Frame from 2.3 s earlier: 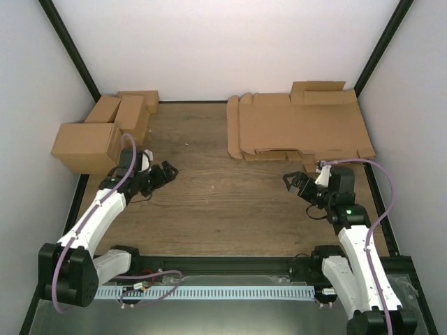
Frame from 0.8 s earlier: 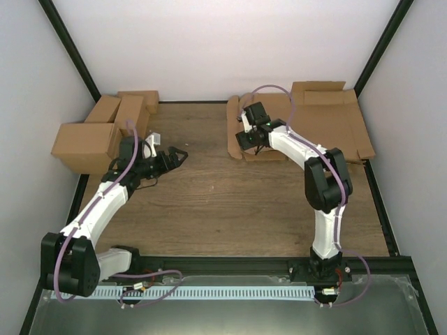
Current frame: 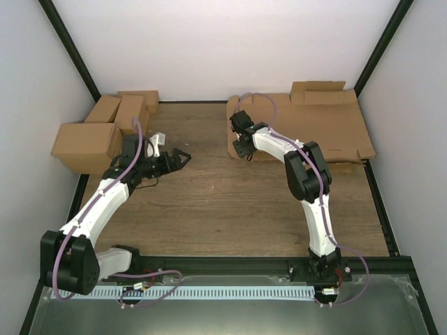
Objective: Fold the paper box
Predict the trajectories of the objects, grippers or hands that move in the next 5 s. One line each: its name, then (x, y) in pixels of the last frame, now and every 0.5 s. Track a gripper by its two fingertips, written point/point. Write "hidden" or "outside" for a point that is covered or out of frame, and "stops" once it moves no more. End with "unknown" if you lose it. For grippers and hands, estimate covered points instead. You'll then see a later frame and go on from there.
brown cardboard box blank: (305, 124) (305, 124) (305, 124) (306, 124) (309, 122) (308, 121) (260, 152) (235, 168) (235, 168) (233, 166) (233, 165)
robot's left gripper: (174, 164)/(191, 157) (174, 164)/(191, 158) (174, 164)/(191, 157) (174, 164)/(191, 157) (174, 164)/(191, 157) (174, 162)/(191, 155) (169, 162)/(185, 151) (163, 195)/(179, 180) (170, 212)/(184, 196) (177, 204)/(189, 189) (178, 192)/(185, 183)
robot's right gripper: (242, 150)/(252, 145) (239, 148)/(253, 141) (240, 147)/(254, 141) (244, 150)/(251, 147) (252, 137)/(252, 137) (273, 109)/(273, 109) (202, 171)/(216, 158) (229, 171)/(249, 166) (237, 191)/(254, 191) (236, 188)/(248, 188) (234, 187)/(244, 187)

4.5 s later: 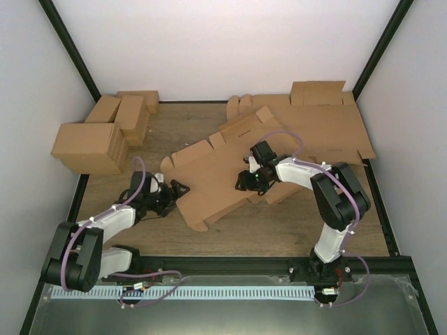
brown cardboard box blank: (233, 166) (233, 165) (233, 164) (232, 165) (230, 169) (223, 173) (222, 176) (221, 175) (220, 173) (220, 170) (225, 167)
robot's left gripper: (177, 204)/(189, 189) (178, 192)/(185, 184) (181, 189)/(185, 185) (179, 184)/(179, 183) (166, 189)/(166, 189) (162, 178)/(162, 178) (161, 177)/(162, 177) (165, 172)/(165, 171) (168, 155)/(169, 155) (167, 172)/(168, 172) (147, 177)/(171, 168)
robot's right gripper: (236, 188)/(248, 188) (233, 187)/(244, 187) (233, 186)/(243, 186) (234, 181)/(245, 181) (265, 152)/(281, 156) (273, 160)/(291, 165) (270, 169)/(283, 173) (272, 173)/(276, 174) (270, 175)/(273, 176) (273, 166)/(273, 166) (259, 141)/(259, 141)

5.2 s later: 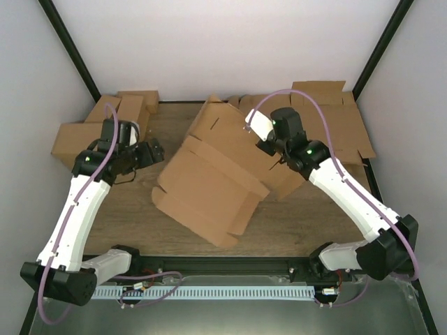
brown cardboard box blank: (228, 166) (224, 155) (191, 169) (174, 171) (212, 172) (230, 177) (216, 192) (216, 190) stops
robot's left gripper: (137, 160)/(163, 150) (140, 148)/(164, 137) (136, 142)/(159, 129) (149, 138)/(170, 129) (129, 123)/(153, 114) (151, 126)/(169, 114) (168, 145)/(184, 136) (183, 150)/(198, 144) (187, 152)/(202, 150) (189, 146)/(204, 145) (192, 143)/(208, 145)
robot's right gripper: (262, 126)/(262, 126) (250, 114)/(250, 113) (208, 138)/(208, 138) (203, 142)/(203, 142) (238, 125)/(238, 125) (234, 126)/(234, 126) (213, 166)/(211, 161) (207, 155)/(210, 132) (250, 125)/(263, 114) (254, 136)/(269, 128) (249, 136)/(261, 131)

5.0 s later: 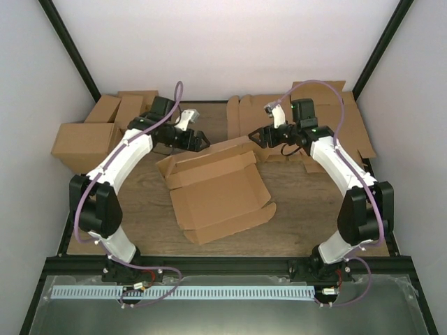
brown cardboard box blank: (215, 188) (213, 189) (212, 189) (212, 190) (212, 189) (215, 185) (225, 182) (231, 187) (227, 194) (225, 197) (224, 197)
robot's left gripper: (192, 142)/(209, 144) (202, 139)/(221, 149) (208, 142)/(227, 157) (202, 146)/(219, 161) (203, 142)/(212, 150) (205, 146)/(205, 146) (214, 144)/(214, 144) (204, 158)/(205, 159) (188, 160)/(189, 160) stops
robot's right gripper: (249, 137)/(261, 132) (246, 140)/(257, 133) (244, 140)/(256, 133) (246, 139)/(260, 133) (249, 137)/(263, 131) (264, 129)/(279, 125) (258, 155)/(271, 153) (256, 169)/(267, 169) (253, 175)/(264, 176) (244, 142)/(253, 137) (228, 138)/(237, 129)

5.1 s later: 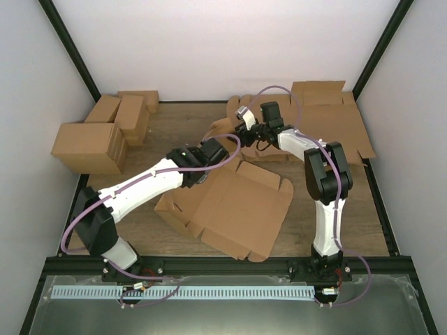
brown cardboard box blank: (224, 198) (225, 198) (225, 197) (228, 203) (230, 205) (232, 205) (233, 206) stops
robot's left gripper: (188, 160)/(188, 161) (189, 158)/(190, 159) (190, 156)/(190, 156) (197, 160)/(197, 161) (209, 164)/(223, 180) (206, 136)/(231, 144) (198, 155)/(210, 153) (205, 167)/(216, 165) (209, 163)/(219, 162) stops
robot's right gripper: (228, 137)/(236, 129) (234, 137)/(234, 136) (239, 143)/(240, 143) (240, 157)/(240, 157) (244, 166)/(244, 166) (244, 168)/(245, 168) (245, 170)/(245, 170) (244, 173)/(245, 172) (242, 177)/(246, 175) (236, 174)/(243, 168) (249, 172)/(257, 166)

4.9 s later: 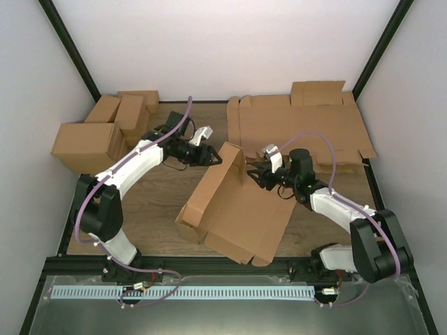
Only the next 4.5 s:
brown cardboard box blank: (235, 206) (236, 206) (242, 205) (246, 202) (242, 201) (235, 203) (235, 202) (231, 199) (230, 193) (228, 187)
robot's left gripper: (212, 162)/(221, 162) (213, 162)/(221, 162) (216, 163)/(225, 163) (218, 164)/(227, 162) (217, 163)/(226, 161) (211, 157)/(222, 155) (211, 161)/(221, 158) (211, 161)/(221, 158) (212, 162)/(222, 158) (206, 138)/(222, 134)
robot's right gripper: (248, 172)/(256, 165) (246, 165)/(254, 159) (234, 165)/(241, 157) (230, 162)/(235, 154) (227, 155)/(227, 154) (231, 158)/(235, 154) (231, 158)/(234, 154) (230, 152)/(231, 151) (227, 152)/(230, 149) (235, 145)/(235, 144)

